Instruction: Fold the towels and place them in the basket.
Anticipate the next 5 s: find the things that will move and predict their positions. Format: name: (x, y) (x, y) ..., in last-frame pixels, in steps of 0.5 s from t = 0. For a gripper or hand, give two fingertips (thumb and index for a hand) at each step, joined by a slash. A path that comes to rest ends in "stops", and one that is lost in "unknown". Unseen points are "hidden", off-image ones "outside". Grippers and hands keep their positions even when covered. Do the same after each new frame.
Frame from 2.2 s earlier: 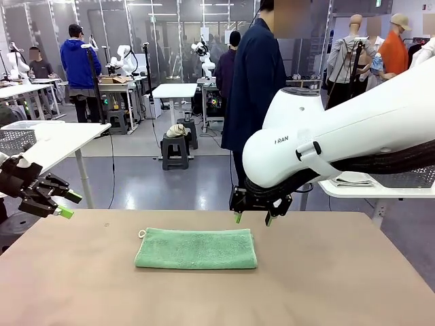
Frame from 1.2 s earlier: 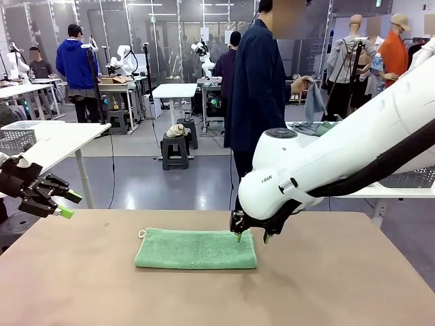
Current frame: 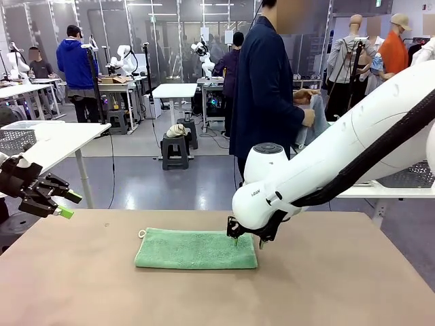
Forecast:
green towel with loop: (196, 249) (196, 249) (196, 249) (197, 249) (198, 249) (210, 249) (209, 250) (204, 247) (194, 246) (190, 247) (186, 249)
blue-gray towel: (313, 124) (310, 130) (313, 132) (330, 120) (349, 99) hidden hidden hidden hidden hidden hidden
hand on the left: (313, 112)/(314, 117) (325, 124)/(326, 129) (326, 126)/(330, 131) (344, 109)/(348, 112) (361, 78)/(366, 83) (328, 133)/(330, 139) outside outside outside outside outside
hand on the right: (313, 95)/(319, 92) (316, 102)/(319, 98) (314, 111)/(318, 109) (325, 98)/(330, 98) (333, 75)/(337, 77) outside outside outside outside outside outside
robot's right gripper: (257, 248)/(239, 245) (258, 248)/(239, 245) (256, 250)/(241, 247) (248, 248)/(248, 248) (248, 247)/(247, 247) (259, 242)/(258, 241) (257, 233)/(256, 232) (233, 215)/(232, 215) (197, 221)/(196, 221) (180, 224)/(178, 224) (179, 231)/(171, 230)

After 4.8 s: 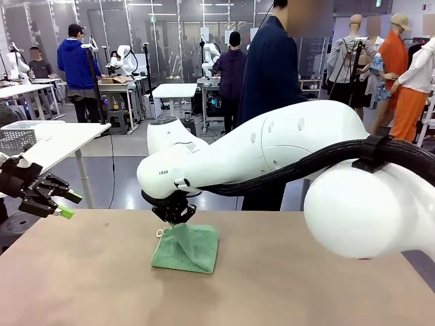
robot's right gripper: (178, 228)/(175, 228) (180, 229)/(162, 226) (187, 219)/(163, 215) (223, 223)/(196, 220) (225, 225)/(198, 222) (225, 225)/(198, 222) (225, 225)/(198, 222) (224, 235)/(198, 231) (224, 246)/(200, 240) stops

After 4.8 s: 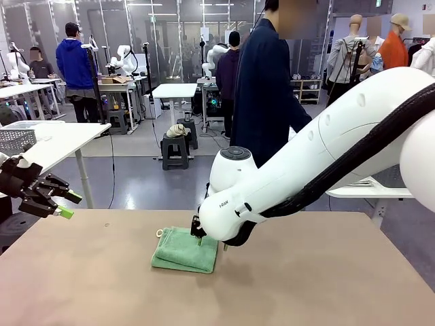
green towel with loop: (186, 250) (186, 250) (186, 250) (186, 249) (192, 248) (221, 241) (266, 236) (321, 233) (338, 232) stops
blue-gray towel: hidden hidden hidden hidden hidden hidden hidden (336, 173) (345, 170) stops
hand on the left: outside outside outside outside outside outside outside (349, 167)/(353, 172) (339, 176)/(339, 184) (254, 179)/(258, 186) (262, 182)/(264, 189)
robot's right gripper: (224, 248)/(200, 242) (219, 251)/(203, 247) (209, 249)/(209, 249) (210, 249)/(208, 249) (209, 249)/(208, 248) (226, 239)/(224, 239) (291, 234)/(289, 234) (342, 229)/(340, 229) (359, 227)/(358, 227) (365, 227)/(351, 226) (375, 219)/(350, 218)

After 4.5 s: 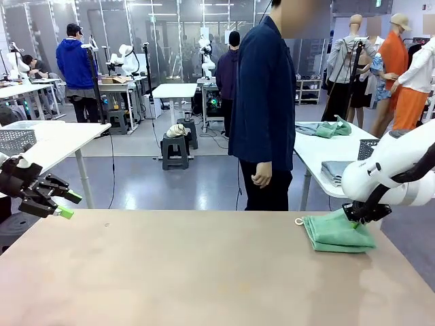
green towel with loop: (333, 128) (333, 128) (333, 128) (333, 128) (333, 128) (336, 128) (341, 118) (290, 129) (221, 151) (211, 182) (201, 213)
hand on the left: (254, 179)/(258, 186) (262, 182)/(264, 189) (271, 185)/(270, 192) (275, 186)/(274, 192) (268, 175)/(270, 180) (268, 160)/(265, 165) (251, 155)/(250, 162) (238, 142)/(242, 149) (211, 134)/(211, 141) (186, 143)/(184, 150) (161, 152)/(156, 159)
hand on the right: outside outside outside outside (325, 125)/(331, 123) (332, 128)/(338, 125) (346, 94)/(350, 91) (286, 97)/(291, 100) (225, 114)/(227, 119) (234, 131)/(236, 137) (243, 148)/(245, 154)
bystander's hand: outside outside outside outside outside outside outside (28, 118)/(35, 120) (37, 128)/(45, 128) outside outside
robot's right gripper: (365, 227)/(351, 226) (375, 219)/(350, 218) (400, 188)/(369, 187) outside/(409, 138) outside/(418, 132) stops

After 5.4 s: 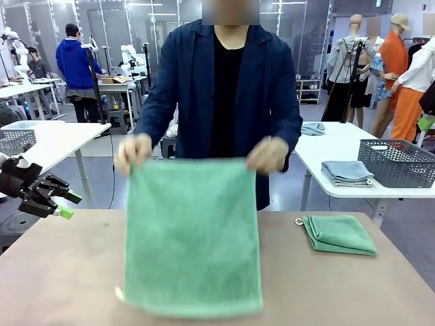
green towel with loop: (193, 238) (193, 271) (193, 276) stops
hand on the left: (141, 160)/(134, 166) (150, 218)/(146, 225) (155, 221)/(152, 230) (162, 213)/(159, 223) (169, 212)/(166, 220) (177, 210)/(174, 217) (200, 204)/(196, 212) outside outside outside outside
hand on the right: (249, 162)/(253, 168) (244, 222)/(248, 227) (245, 217)/(250, 227) (247, 200)/(250, 212) (246, 187)/(248, 197) (246, 175)/(245, 183) outside outside outside outside outside
robot's left gripper: (71, 217)/(79, 202) (71, 217)/(79, 202) (71, 217)/(79, 202) (71, 213)/(80, 199) (86, 190)/(98, 172) (116, 220)/(131, 200) (106, 256)/(120, 236) (105, 263)/(118, 243) (106, 263)/(118, 244) (108, 266)/(121, 247) (111, 289)/(123, 267)
robot's right gripper: outside/(419, 129) outside/(419, 129) outside/(419, 129) outside/(410, 126) (358, 108)/(332, 123) (269, 160)/(261, 184) (267, 208)/(268, 234) (267, 219)/(269, 245) (267, 219)/(269, 245) (254, 241)/(257, 270) (248, 266)/(251, 297)

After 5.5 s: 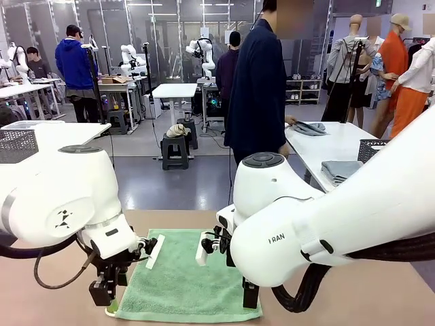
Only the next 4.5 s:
blue-gray towel: (308, 128) (313, 126) (306, 132) (306, 134) (308, 135) (307, 145) (338, 122) (341, 135) (330, 145) (319, 146)
hand on the left: (288, 151)/(286, 158) (297, 132)/(292, 139) (310, 121)/(309, 127) (319, 132)/(318, 138) (321, 144)/(318, 152) (317, 149)/(313, 158) (357, 104)/(359, 109) (345, 125)/(343, 132) (319, 145)/(316, 153) (311, 137)/(308, 146)
hand on the right: (293, 124)/(297, 122) (305, 109)/(310, 105) (303, 112)/(307, 113) (305, 111)/(309, 109) (307, 115)/(311, 113) outside (339, 84)/(344, 87) outside outside outside
robot's left gripper: (113, 309)/(124, 286) (116, 317)/(128, 288) (119, 319)/(131, 289) (121, 321)/(133, 292) (121, 324)/(132, 294) (120, 324)/(132, 297) (121, 322)/(131, 299) (122, 323)/(131, 300) (123, 321)/(130, 304) (125, 318)/(129, 308)
robot's right gripper: (249, 277)/(246, 309) (252, 286)/(249, 317) (253, 291)/(252, 323) (252, 293)/(254, 325) (252, 297)/outside (252, 299)/outside (252, 302)/outside (252, 302)/outside (251, 305)/(252, 323) (251, 305)/(252, 322)

